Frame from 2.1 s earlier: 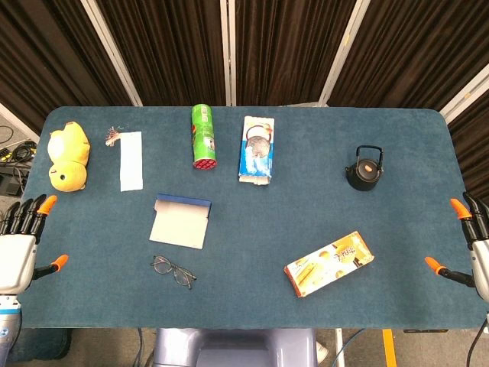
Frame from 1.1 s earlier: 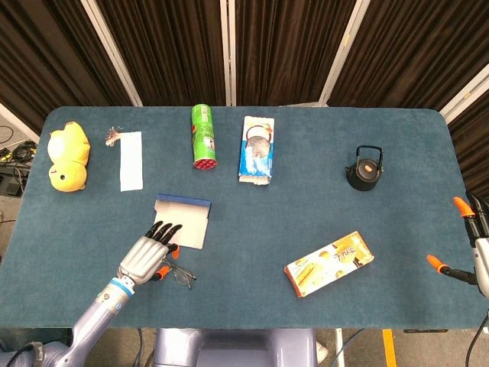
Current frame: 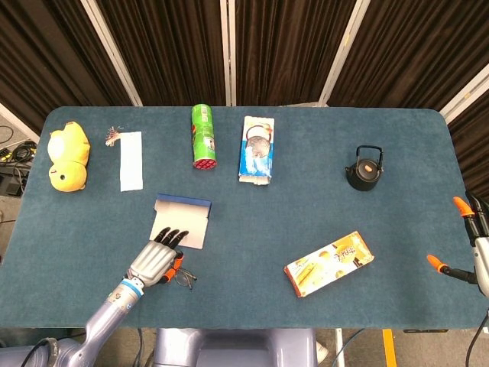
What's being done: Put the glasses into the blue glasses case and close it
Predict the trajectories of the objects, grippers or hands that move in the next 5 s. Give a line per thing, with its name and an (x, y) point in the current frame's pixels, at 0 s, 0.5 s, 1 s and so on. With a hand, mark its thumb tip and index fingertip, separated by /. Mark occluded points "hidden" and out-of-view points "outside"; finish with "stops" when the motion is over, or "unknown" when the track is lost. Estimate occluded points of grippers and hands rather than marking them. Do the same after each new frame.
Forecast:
thin-rimmed glasses: (174, 271) (174, 265) (175, 233) (180, 220) (187, 217) (188, 217) (188, 217) (187, 215) (186, 212) stops
left hand: (174, 270)/(176, 268) (174, 262)/(176, 260) (174, 231)/(176, 229) (177, 220)/(182, 203) (181, 221)/(193, 178) (182, 226)/(198, 182) (184, 226)/(202, 181) (184, 218)/(201, 173) (183, 212)/(197, 167) (180, 207)/(193, 162) (176, 226)/(194, 177)

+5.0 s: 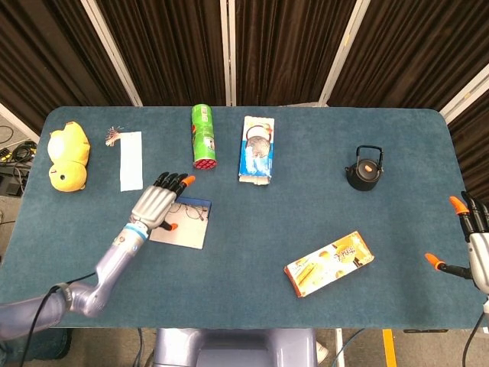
thin-rimmed glasses: (186, 209) (186, 209) (186, 209) (186, 209) (186, 209) (186, 209) (186, 208) (188, 203) (189, 201) (187, 208) (180, 229)
blue glasses case: (180, 221) (180, 221) (180, 221) (180, 221) (180, 221) (180, 221) (181, 219) (182, 213) (184, 207) (183, 212) (178, 228)
left hand: (176, 226)/(194, 177) (165, 245)/(182, 211) (173, 248)/(185, 225) (175, 247)/(186, 224) (176, 246)/(186, 224) (176, 246)/(186, 224) (176, 245)/(185, 224) (176, 237)/(186, 220) (178, 225)/(185, 219) (177, 228)/(182, 223) (168, 231)/(171, 228)

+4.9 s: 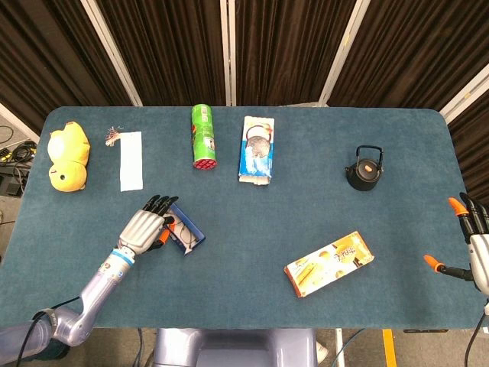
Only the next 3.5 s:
left hand: (168, 231)/(171, 229) (171, 230)/(174, 227) (180, 225)/(186, 215) (181, 225)/(198, 188) (170, 239)/(193, 196) (172, 243)/(187, 219) (170, 241)/(185, 217) (167, 236)/(189, 190)

